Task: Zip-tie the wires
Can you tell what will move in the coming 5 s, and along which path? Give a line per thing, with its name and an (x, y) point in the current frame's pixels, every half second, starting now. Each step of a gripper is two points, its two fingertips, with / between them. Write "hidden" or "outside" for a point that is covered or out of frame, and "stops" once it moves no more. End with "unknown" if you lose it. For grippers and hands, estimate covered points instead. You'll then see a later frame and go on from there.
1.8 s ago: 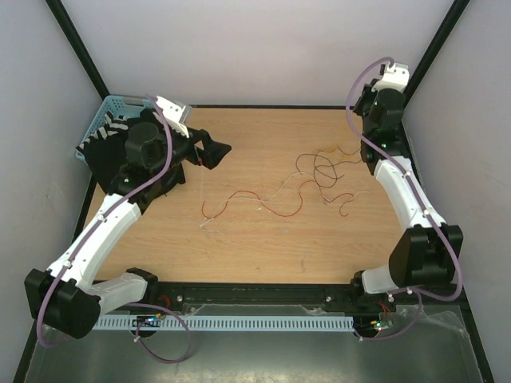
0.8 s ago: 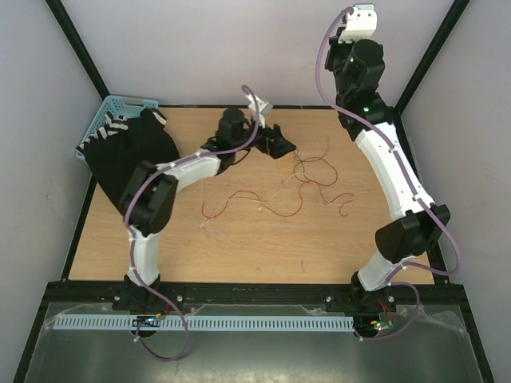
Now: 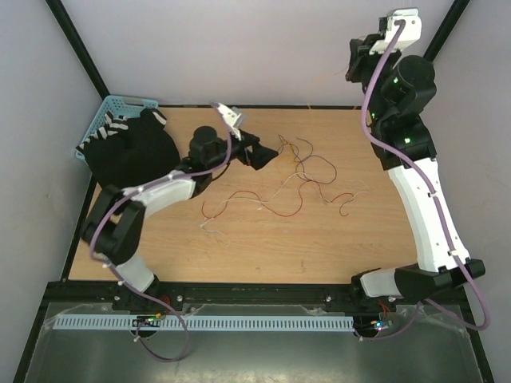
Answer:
yellow wire: (319, 100) (307, 132) (308, 137) (308, 142) (292, 163) (272, 188) (266, 201) (267, 205) (269, 208) stops
robot's left gripper: (261, 139)/(278, 152) (273, 154)/(290, 173) (278, 162)/(291, 173) (279, 171)/(279, 171) (234, 177)/(235, 177) (215, 196)/(215, 196) (206, 206)/(206, 206) (201, 212)/(201, 212) (200, 213)/(202, 214) (184, 203)/(204, 207) (169, 162)/(199, 167)
robot's right gripper: (353, 40)/(353, 40) (327, 86)/(327, 86) (321, 97)/(321, 97) (330, 99)/(330, 99) (331, 158)/(331, 158) (312, 185)/(312, 185) (299, 195)/(299, 195) (289, 201)/(300, 199) (288, 191)/(307, 187) (293, 173)/(317, 169) (294, 152)/(311, 151)

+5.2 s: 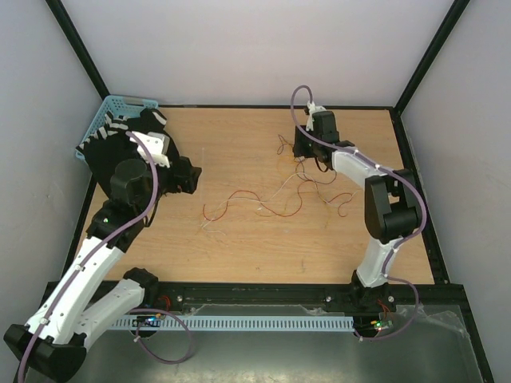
dark purple wire: (306, 158) (307, 155) (307, 139) (301, 90) (301, 76) (305, 72) (307, 68) (316, 65) (311, 72) (302, 94) (285, 110)
yellow wire: (288, 156) (291, 153) (297, 144) (300, 136) (300, 140) (297, 139) (289, 140) (290, 140) (288, 141) (283, 142) (279, 140)
robot's left gripper: (169, 161)/(199, 167) (174, 164)/(203, 170) (184, 154)/(212, 161) (211, 127)/(234, 134) (227, 122)/(247, 128) (266, 137)/(285, 146) (273, 120)/(294, 129) (269, 134)/(289, 143) (284, 136)/(288, 138) (257, 107)/(257, 107) (242, 113)/(242, 113)
robot's right gripper: (294, 150)/(307, 149) (293, 151)/(297, 150) (302, 118)/(302, 118) (319, 17)/(319, 17) (309, 15)/(309, 15) outside (332, 11)/(332, 11) (347, 8)/(347, 8) (340, 17)/(340, 17) (351, 47)/(351, 47) (343, 87)/(343, 87)

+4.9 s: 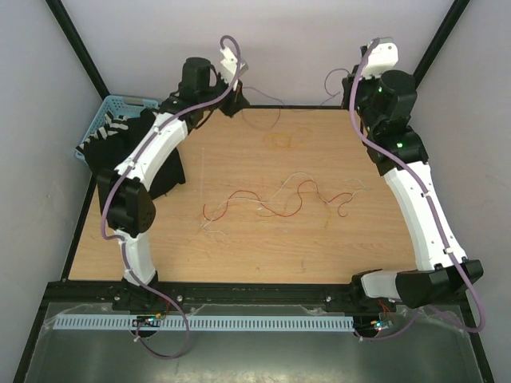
dark purple wire: (291, 104) (252, 146) (248, 178) (253, 188) (261, 193) (268, 198) (271, 200) (273, 201) stops
robot's left gripper: (247, 102)/(248, 102) (203, 146)/(203, 147) (178, 184)/(179, 184) (194, 207)/(195, 207) (204, 209)/(205, 210) (212, 208)/(215, 209) (208, 192)/(221, 201) (182, 140)/(210, 151) (177, 144)/(204, 153) (184, 146)/(208, 155) (185, 147)/(210, 155)
robot's right gripper: (346, 79)/(346, 79) (306, 127)/(306, 127) (290, 160)/(290, 160) (313, 165)/(313, 165) (346, 163)/(346, 163) (354, 169)/(354, 169) (345, 176)/(355, 175) (316, 169)/(333, 167) (281, 139)/(296, 137) (275, 133)/(288, 130) (281, 139)/(281, 139)

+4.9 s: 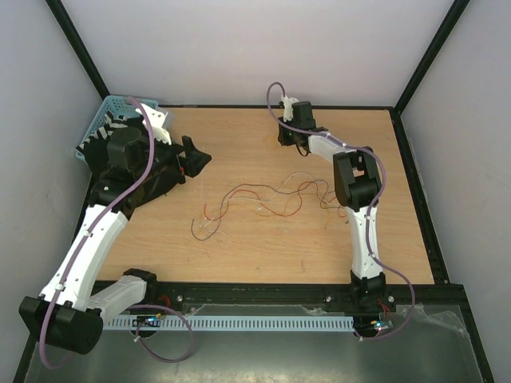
yellow wire: (279, 140) (286, 129) (287, 117) (295, 143) (295, 162) (296, 169) (298, 170) (294, 170) (300, 164) (316, 144) (291, 170)
robot's left gripper: (185, 147)/(210, 155) (187, 146)/(210, 156) (198, 144)/(217, 154) (227, 144)/(240, 151) (253, 142)/(255, 152) (270, 150)/(269, 163) (283, 153)/(282, 164) (287, 151)/(286, 160) (281, 150)/(281, 150) (271, 147)/(271, 147) (236, 169)/(237, 169)
robot's right gripper: (280, 139)/(283, 138) (286, 122)/(286, 122) (296, 109)/(296, 109) (307, 132)/(307, 132) (299, 150)/(299, 150) (303, 152)/(303, 152) (302, 155)/(302, 155) (302, 156)/(302, 156) (309, 146)/(309, 146) (350, 124)/(350, 124) (297, 184)/(297, 184)

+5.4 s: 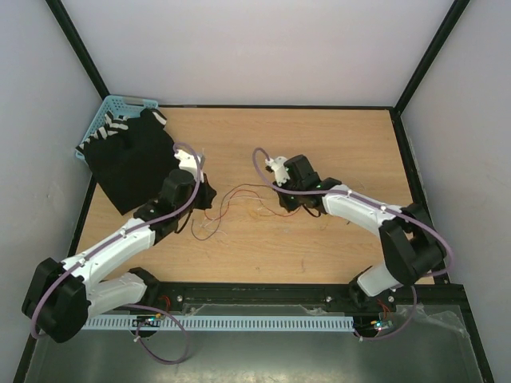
yellow wire: (259, 203) (267, 203) (271, 204) (272, 204) (273, 204) (272, 204) (263, 202) (254, 210) (251, 219) (249, 229) (249, 231)
robot's left gripper: (214, 191)/(215, 191) (208, 195)/(215, 196) (219, 202)/(233, 201) (238, 197)/(250, 197) (250, 201)/(258, 201) (253, 203)/(257, 203) (235, 193)/(235, 193) (206, 193)/(207, 192) (195, 206)/(195, 206) (192, 220)/(192, 220) (181, 225)/(197, 220)
robot's right gripper: (281, 204)/(281, 204) (274, 201)/(274, 201) (273, 197)/(273, 197) (272, 199)/(272, 199) (272, 199)/(272, 199) (272, 199)/(272, 199) (275, 201)/(275, 201) (266, 208)/(266, 208) (256, 214)/(266, 205) (262, 207)/(276, 193) (268, 201)/(287, 186)

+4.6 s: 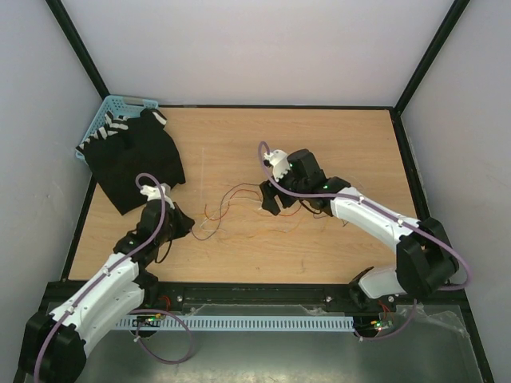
white zip tie: (202, 175) (202, 175) (202, 175) (202, 175) (202, 175) (202, 175) (201, 175) (202, 175) (210, 177) (221, 180) (233, 184)
robot's left gripper: (192, 221)/(192, 221) (178, 224)/(195, 218) (166, 191)/(190, 185) (177, 159)/(200, 154) (196, 147)/(211, 144) (198, 150)/(207, 149) (201, 151)/(204, 151) (203, 154)/(204, 154) (194, 116)/(195, 116) (215, 141)/(216, 141) (225, 143)/(225, 143)
robot's right gripper: (263, 207)/(277, 192) (270, 200)/(289, 184) (276, 199)/(297, 185) (279, 201)/(301, 187) (280, 206)/(302, 192) (279, 207)/(300, 193) (279, 207)/(300, 193) (276, 206)/(297, 192) (253, 194)/(269, 180) (221, 174)/(236, 161) (220, 165)/(220, 165)

